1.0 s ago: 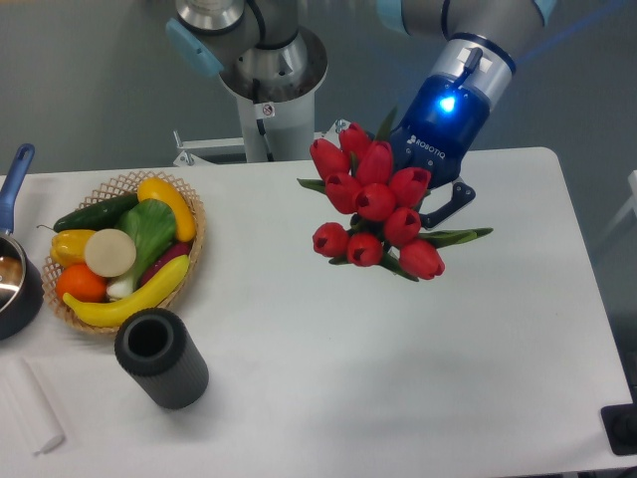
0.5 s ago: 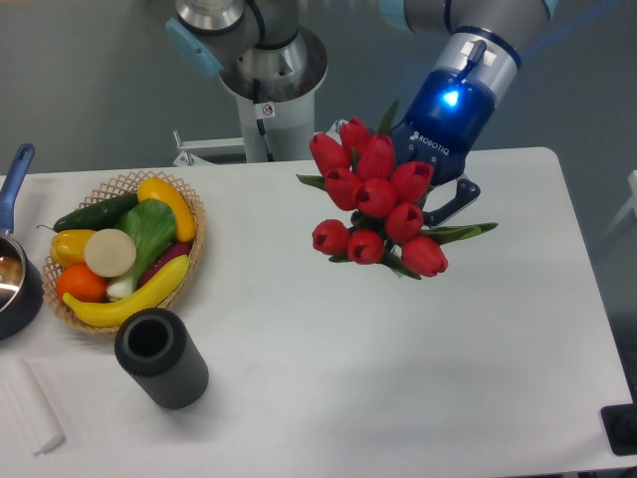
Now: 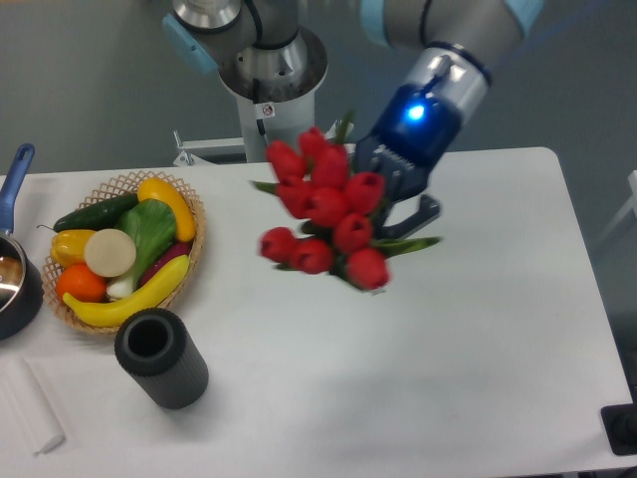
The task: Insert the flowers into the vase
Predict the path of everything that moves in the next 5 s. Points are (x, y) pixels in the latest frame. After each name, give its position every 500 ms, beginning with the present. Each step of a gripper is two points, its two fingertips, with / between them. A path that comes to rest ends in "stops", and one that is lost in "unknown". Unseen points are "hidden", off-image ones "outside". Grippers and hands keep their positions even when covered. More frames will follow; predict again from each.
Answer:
bouquet of red tulips: (330, 212) (219, 218) (113, 224) (80, 227) (64, 242) (71, 264) (90, 290) (111, 315) (121, 327) (126, 339) (126, 341)
gripper: (353, 264)/(323, 245) (233, 273)/(210, 248) (132, 283)/(116, 254) (95, 281)/(82, 250) (79, 292)/(68, 261) (80, 306)/(69, 275) (106, 327)/(94, 296) (129, 349)/(117, 320) (139, 358)/(125, 327) (144, 363)/(126, 320) (163, 373)/(136, 312)

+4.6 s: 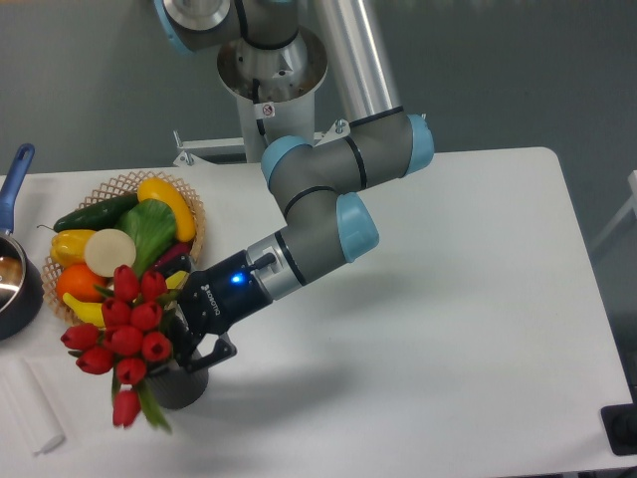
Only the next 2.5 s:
gripper: (148, 366)/(127, 316) (168, 374)/(141, 314) (229, 376)/(199, 324) (392, 329)/(343, 294) (494, 241)/(437, 221) (545, 107)/(490, 87)

